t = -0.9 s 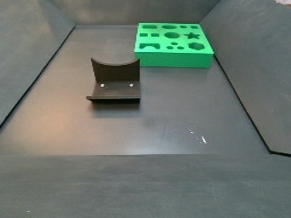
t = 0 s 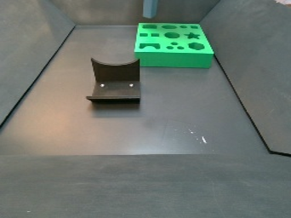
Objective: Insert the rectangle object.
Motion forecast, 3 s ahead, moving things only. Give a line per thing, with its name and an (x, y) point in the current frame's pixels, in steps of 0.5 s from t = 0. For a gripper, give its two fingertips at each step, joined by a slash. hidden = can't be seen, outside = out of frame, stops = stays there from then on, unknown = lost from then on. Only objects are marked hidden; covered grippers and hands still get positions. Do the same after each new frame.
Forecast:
blue rectangular block: (150, 5) (151, 10) (153, 13) (154, 13) (153, 15) (151, 19) (148, 23)
robot gripper: outside outside (158, 9)/(149, 7) (158, 10)/(151, 7) (156, 11)/(152, 9) (153, 17)/(150, 14) (150, 23)/(148, 20)

